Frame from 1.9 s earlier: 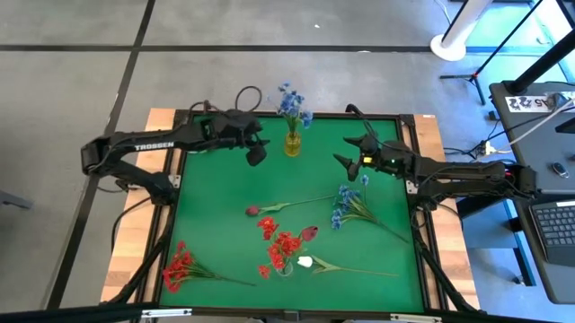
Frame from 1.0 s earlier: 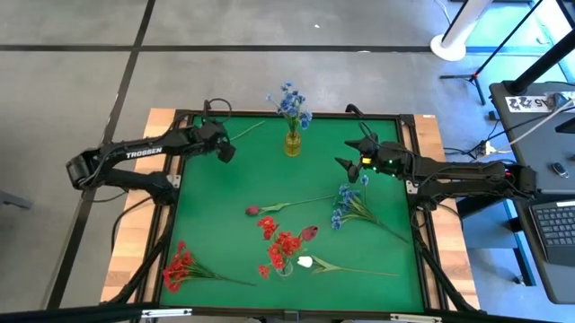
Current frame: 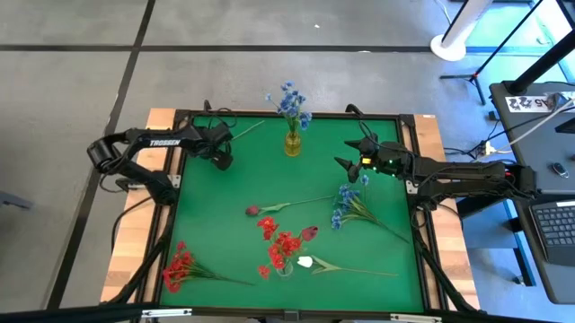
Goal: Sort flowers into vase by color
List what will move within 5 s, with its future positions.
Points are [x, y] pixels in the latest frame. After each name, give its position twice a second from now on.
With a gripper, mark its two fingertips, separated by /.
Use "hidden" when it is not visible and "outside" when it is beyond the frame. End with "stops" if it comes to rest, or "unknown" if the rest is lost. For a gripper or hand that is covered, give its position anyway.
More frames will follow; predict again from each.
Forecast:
white tulip: [228, 139] [229, 138] [232, 139] [236, 139] [241, 141] [248, 149] [255, 156] [258, 161] [259, 163] stops
robot's left gripper: [208, 150]/[217, 157] [209, 153]/[210, 153] [209, 136]/[209, 136] [207, 124]/[207, 124] [226, 139]/[226, 139] [246, 145]/[246, 145] [250, 152]/[250, 152] [251, 154]/[251, 154] [251, 157]/[251, 157] stops
robot's right gripper: [335, 157]/[345, 142] [334, 158]/[344, 143] [335, 159]/[344, 144] [332, 162]/[339, 148] [336, 175]/[332, 154] [300, 177]/[302, 154] [285, 178]/[288, 155] [286, 179]/[287, 162] [286, 175]/[286, 174] stops

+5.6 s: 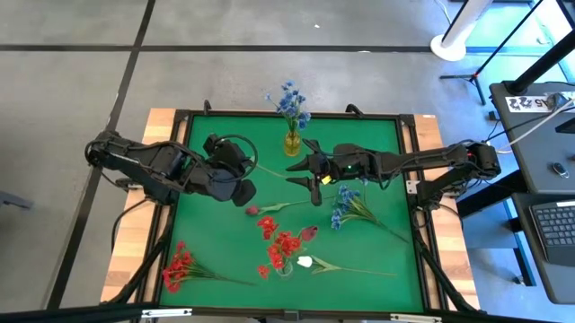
white tulip: [261, 166] [261, 164] [262, 161] [262, 147] [300, 129] [309, 117] [303, 111] [292, 111] [281, 113] [276, 120] [272, 121]
robot's left gripper: [252, 161]/[252, 161] [253, 162]/[253, 162] [249, 157]/[253, 163] [238, 151]/[246, 162] [224, 168]/[232, 179] [228, 160]/[236, 168] [256, 171]/[262, 179] [277, 144]/[279, 151] [282, 127]/[284, 137] [288, 128]/[291, 137] [290, 134]/[290, 134]
robot's right gripper: [286, 179]/[286, 170] [287, 177]/[287, 173] [287, 175]/[287, 174] [286, 163]/[286, 163] [312, 152]/[312, 152] [322, 144]/[322, 144] [311, 132]/[311, 132] [297, 132]/[297, 132] [294, 135]/[294, 135] [289, 141]/[289, 141] [288, 142]/[288, 141]

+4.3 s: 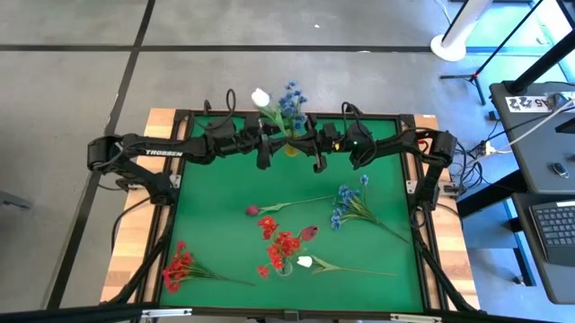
white tulip: [278, 119] [274, 120] [270, 123] [255, 123] [265, 124] [269, 122] [271, 119] [276, 121] [278, 126] [281, 133] [287, 141]
robot's left gripper: [288, 127]/[291, 138] [288, 130]/[290, 135] [288, 136]/[288, 136] [271, 133]/[271, 133] [278, 133]/[278, 133] [280, 120]/[280, 120] [284, 124]/[284, 124] [286, 125]/[286, 125] [287, 124]/[290, 127] [270, 126]/[278, 137] [246, 148]/[253, 159]
robot's right gripper: [289, 141]/[289, 141] [288, 142]/[288, 142] [290, 146]/[289, 143] [299, 156]/[292, 143] [316, 155]/[316, 143] [327, 174]/[328, 162] [336, 186]/[337, 176] [339, 188]/[340, 177] [338, 188]/[338, 177] [338, 188]/[338, 177] [339, 193]/[339, 183]

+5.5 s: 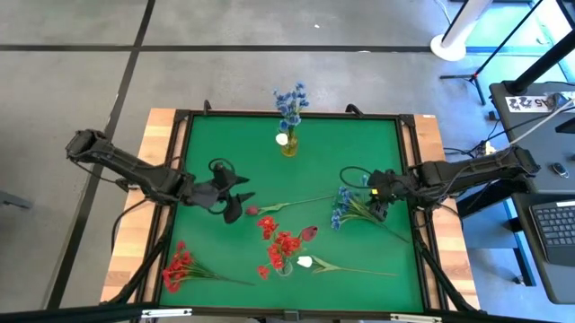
blue flower bunch: [361, 210] [361, 210] [362, 209] [354, 199] [354, 174] [357, 145] [338, 122] [316, 116] [305, 116] [297, 118] [295, 122]
robot's left gripper: [250, 181]/[255, 194] [250, 187]/[255, 199] [251, 187]/[255, 199] [251, 187]/[255, 199] [251, 186]/[255, 198] [254, 182]/[258, 196] [253, 152]/[260, 163] [255, 138]/[262, 148] stops
robot's right gripper: [366, 205]/[370, 197] [372, 216]/[376, 207] [373, 221]/[377, 212] [363, 208]/[364, 207] [351, 174]/[351, 173] [341, 147]/[341, 147] [317, 127]/[318, 126] [301, 123]/[301, 123] [293, 121]/[293, 120] [290, 126]/[290, 125] [289, 137]/[289, 130]

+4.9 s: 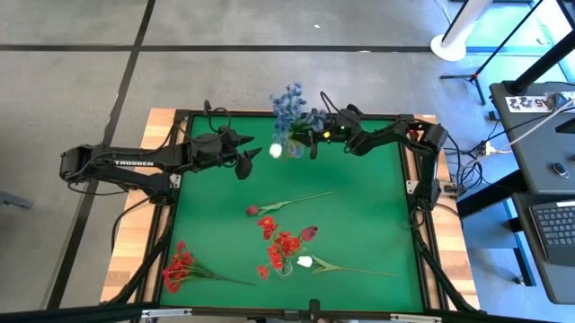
robot's left gripper: [255, 138]/[261, 149] [254, 140]/[261, 150] [254, 140]/[261, 150] [253, 141]/[260, 152] [254, 155]/[260, 166] [254, 163]/[260, 174] [254, 164]/[259, 174] [252, 165]/[258, 175] [248, 192]/[251, 203] [251, 207]/[254, 219] [252, 205]/[255, 217]
robot's right gripper: [289, 135]/[289, 130] [293, 139]/[295, 124] [302, 138]/[305, 121] [324, 134]/[330, 115] [341, 177]/[337, 159] [341, 233]/[339, 213] [336, 263]/[333, 243] [337, 275]/[334, 256] [325, 252]/[323, 232] [308, 211]/[310, 192] [299, 209]/[300, 191]

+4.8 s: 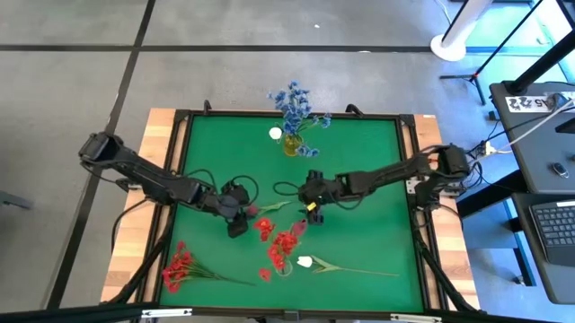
dark red tulip: [282, 204] [282, 204] [283, 203] [283, 185] [291, 173] [330, 215] [344, 248] [321, 256] [300, 263] [287, 268] [280, 271]
robot's left gripper: [252, 206]/[255, 218] [252, 202]/[255, 214] [252, 202]/[255, 214] [250, 198]/[252, 210] [241, 186]/[242, 199] [241, 182]/[242, 195] [240, 181]/[243, 193] [240, 181]/[243, 193] [243, 185]/[247, 196] stops
robot's right gripper: [299, 210]/[300, 191] [299, 208]/[300, 193] [300, 204]/[300, 203] [301, 190]/[301, 190] [309, 175]/[309, 175] [327, 217]/[327, 217] [332, 248]/[332, 248] [303, 265]/[303, 265] [289, 270]/[289, 270] [283, 268]/[283, 268] [281, 265]/[279, 258]

